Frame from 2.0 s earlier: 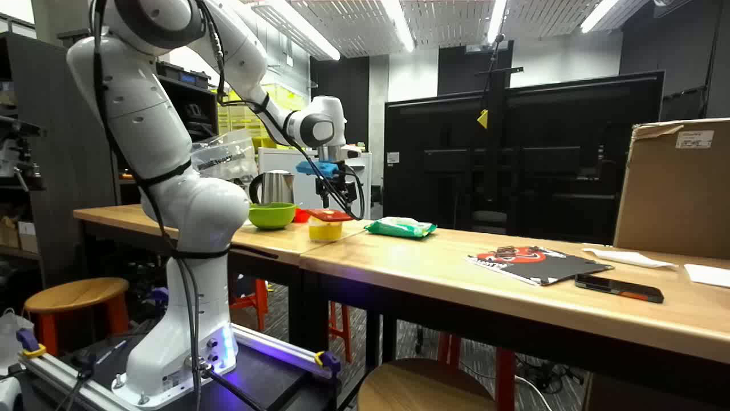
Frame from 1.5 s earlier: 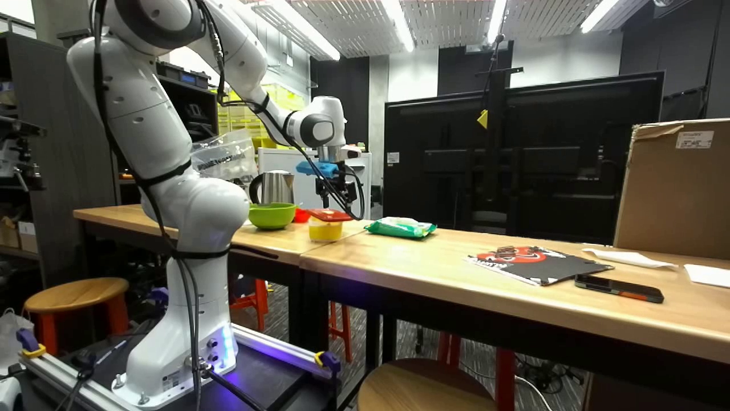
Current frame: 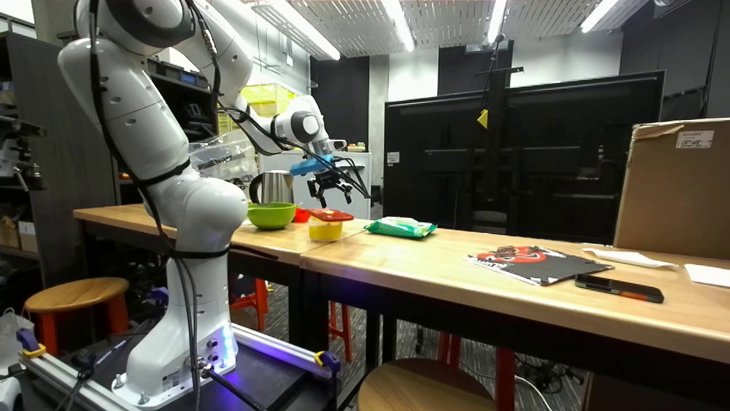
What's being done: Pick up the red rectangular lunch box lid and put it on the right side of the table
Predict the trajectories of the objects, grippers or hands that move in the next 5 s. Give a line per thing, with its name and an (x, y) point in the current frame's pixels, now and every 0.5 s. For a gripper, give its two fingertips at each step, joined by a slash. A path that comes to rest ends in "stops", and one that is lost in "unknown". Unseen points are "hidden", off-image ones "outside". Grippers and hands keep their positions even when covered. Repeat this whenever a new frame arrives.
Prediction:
gripper: (349, 203)/(326, 207) (339, 196)/(317, 202) (332, 203)/(309, 211) (335, 198)/(310, 208) (340, 194)/(314, 204) (339, 192)/(314, 201) (336, 201)/(311, 210) (334, 209)/(310, 217) (335, 210)/(310, 218) (340, 211)/(315, 219) (348, 214)/(322, 221)

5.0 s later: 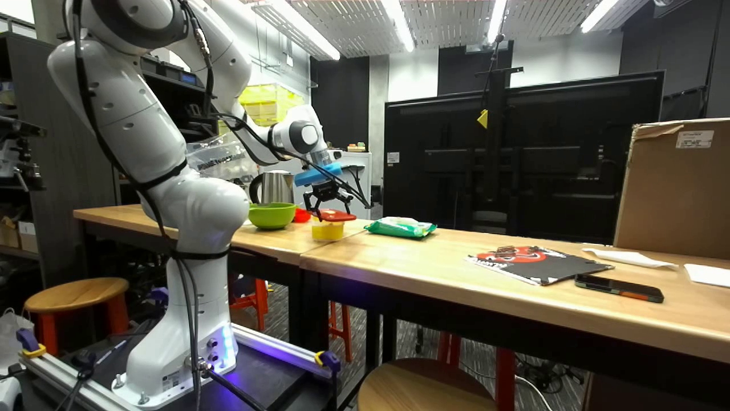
red rectangular lunch box lid: (335, 216) (335, 216) (335, 216) (335, 216) (335, 216) (341, 217) (342, 219) (341, 222) (357, 218) (377, 217) (379, 223)
gripper: (348, 214)/(322, 221) (349, 213)/(323, 220) (345, 212)/(321, 220) (342, 214)/(317, 222) (341, 214)/(317, 222) (338, 217)/(327, 221) (336, 215)/(333, 217) (339, 214)/(336, 215) (355, 212)/(351, 213) (372, 211)/(368, 212) (385, 214)/(382, 215)

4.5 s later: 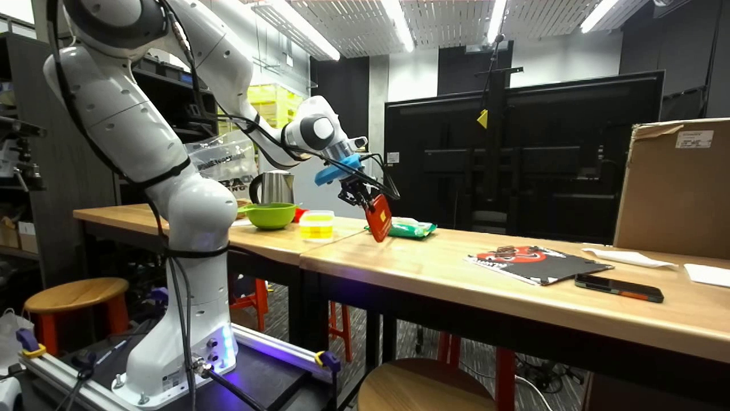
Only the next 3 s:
red rectangular lunch box lid: (379, 217) (379, 224) (379, 230) (380, 237) (381, 243) stops
gripper: (373, 211)/(370, 213) (385, 214)/(382, 215) (380, 214)/(377, 215) (371, 220)/(360, 224) (373, 218)/(350, 225) (369, 206)/(344, 215) (356, 182)/(331, 192)

